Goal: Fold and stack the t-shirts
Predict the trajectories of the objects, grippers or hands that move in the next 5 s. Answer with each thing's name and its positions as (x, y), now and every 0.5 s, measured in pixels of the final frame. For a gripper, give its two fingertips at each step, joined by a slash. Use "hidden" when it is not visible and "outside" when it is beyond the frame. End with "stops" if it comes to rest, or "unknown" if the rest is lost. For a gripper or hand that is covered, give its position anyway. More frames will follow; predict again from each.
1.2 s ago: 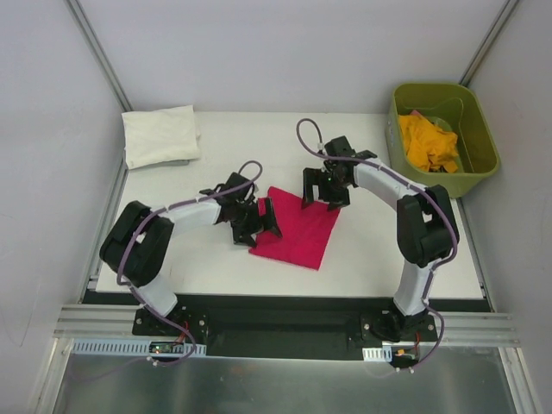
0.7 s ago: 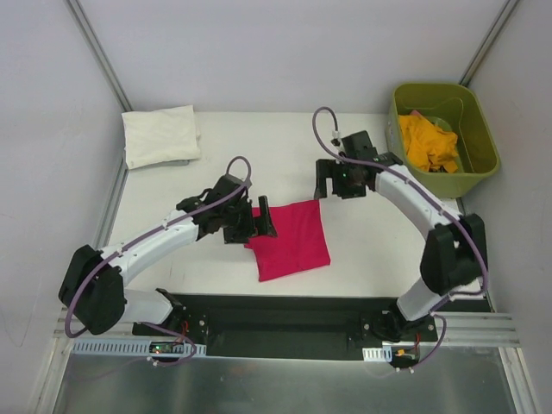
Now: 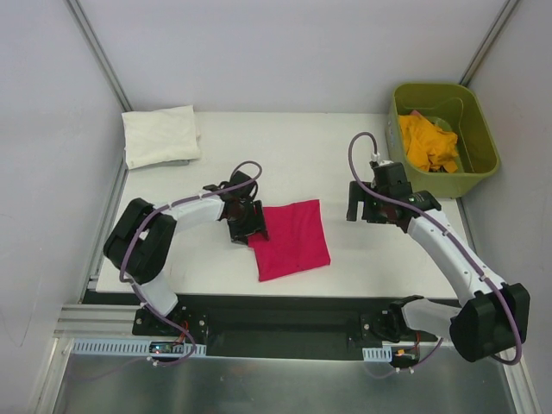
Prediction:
folded red t-shirt: (289, 239) (298, 230) (253, 194) (211, 153) (198, 127) (186, 117) (170, 123) (161, 132) stops
robot's left gripper: (251, 243)/(267, 238) (270, 228)/(271, 227) (226, 177)/(227, 177) (192, 135)/(193, 136) (180, 112)/(181, 112) (169, 100)/(170, 100) (145, 107)/(148, 107) (121, 106)/(151, 109) (146, 118)/(174, 114) (208, 159)/(236, 160) (210, 212)/(240, 212)
robot's right gripper: (349, 215)/(378, 217) (354, 218)/(385, 220) (362, 219)/(393, 219) (365, 220)/(396, 220) (369, 212)/(400, 213) (373, 213)/(404, 214) (376, 216)/(408, 218) (379, 213)/(412, 217) (373, 214)/(405, 217) (369, 214)/(401, 217) (360, 225)/(390, 228)

